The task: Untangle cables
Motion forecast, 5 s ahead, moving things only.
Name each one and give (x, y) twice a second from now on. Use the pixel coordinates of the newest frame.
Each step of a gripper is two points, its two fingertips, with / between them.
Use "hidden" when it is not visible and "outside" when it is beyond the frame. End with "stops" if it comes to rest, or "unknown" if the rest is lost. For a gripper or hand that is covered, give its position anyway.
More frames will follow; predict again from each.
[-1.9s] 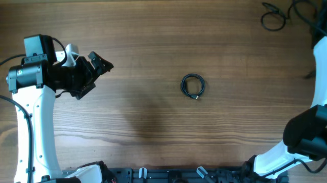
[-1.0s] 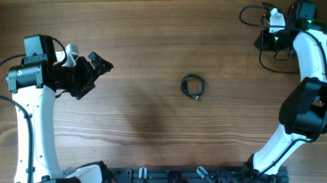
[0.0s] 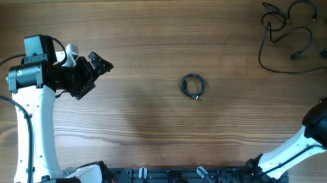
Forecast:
long black cable: (287, 51) (287, 52) (277, 60) (277, 60) (275, 59) (275, 58) (276, 59) (277, 60) stops
robot's right gripper: outside (322, 66)/(324, 69) outside outside (318, 32)/(325, 32) (284, 39)/(300, 46) (296, 50)/(314, 54) (326, 68)/(326, 69) (299, 26)/(309, 43) (239, 43)/(261, 42) (247, 49)/(247, 49)

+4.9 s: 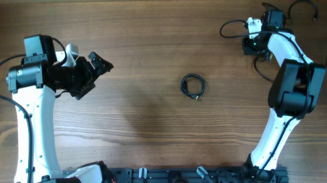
robot's right gripper: (246, 48)/(247, 48) (250, 42)/(274, 44) (299, 79)/(314, 97) (298, 85)/(301, 90) (298, 67)/(299, 70) (295, 81)/(299, 89) (296, 80)/(299, 85) (294, 64)/(298, 75) (256, 52)/(267, 70) (196, 84)/(218, 87) (197, 97)/(220, 100)

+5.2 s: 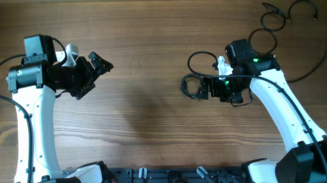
short black cable: (193, 86) (193, 86) (193, 86) (193, 86) (193, 86) (193, 86) (189, 87) (182, 87) (176, 87) (182, 88) (191, 90)
robot's left gripper: (95, 84)/(112, 66) (95, 84)/(112, 66) (95, 84)/(112, 66) (98, 88)/(115, 70) (129, 98)/(153, 91) (131, 101)/(155, 95) (131, 102)/(155, 95) (131, 101)/(155, 95) (142, 100)/(166, 95) (139, 100)/(162, 92) (124, 107)/(149, 99)
robot's right gripper: (197, 97)/(220, 100) (197, 94)/(220, 97) (197, 84)/(219, 88) (199, 78)/(219, 91) (203, 83)/(225, 92) (200, 85)/(213, 90) (198, 89)/(200, 90) (185, 89)/(185, 89) (182, 89)/(182, 89) (176, 94)/(176, 94) (196, 95)/(196, 95)

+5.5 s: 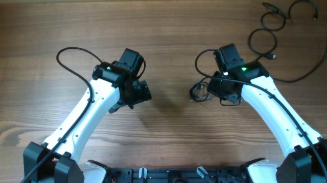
short black cable: (201, 91) (190, 89) (180, 87) (170, 85) (166, 73) (162, 60) (167, 64) (168, 65) (169, 65) (171, 67) (180, 84)
robot's left gripper: (119, 106)/(144, 98) (136, 105)/(160, 96) (127, 108)/(151, 100) (103, 110)/(127, 99) (118, 99)/(140, 85) (121, 101)/(143, 87) (130, 96)/(151, 84) (145, 96)/(163, 81) (157, 93)/(165, 84) (160, 88)/(161, 88) (123, 98)/(123, 97)
robot's right gripper: (217, 92)/(218, 92) (172, 79)/(172, 79) (170, 70)/(170, 71) (200, 77)/(200, 77) (218, 82)/(218, 82) (182, 41)/(182, 41) (184, 41)/(184, 42) (184, 41)/(184, 42) (184, 37)/(184, 38) (184, 37)/(184, 37) (216, 74)/(216, 74)

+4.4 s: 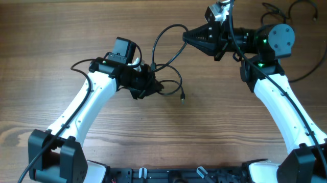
short black cable: (169, 64) (178, 80) (181, 92) (179, 95) (199, 89) (247, 79) (275, 81) (289, 93) (303, 104) (307, 108) (306, 108)
robot's left gripper: (162, 89)/(163, 87) (129, 97)/(129, 97) (107, 97)/(107, 97) (106, 97)/(106, 97) (117, 94)/(124, 90) (121, 93)/(142, 81) (117, 92)/(139, 82) (116, 92)/(138, 82) (116, 92)/(138, 81) stops
robot's right gripper: (184, 37)/(184, 37) (200, 67)/(200, 67) (249, 88)/(249, 88) (251, 90)/(252, 90) (255, 76)/(255, 76) (290, 60)/(290, 60) (319, 83)/(319, 84) outside outside outside (315, 91)/(324, 117)

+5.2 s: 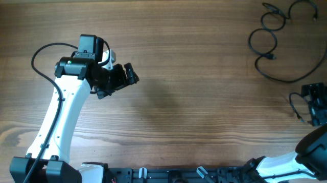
short black cable: (306, 108) (306, 105) (306, 102) (307, 99) stops
robot's right gripper: (303, 97)/(311, 122) (292, 103)/(293, 108) (296, 78)/(300, 104) (306, 64)/(309, 90) outside outside outside outside (293, 35)/(306, 60) (250, 80)/(278, 90) (250, 78)/(277, 89)

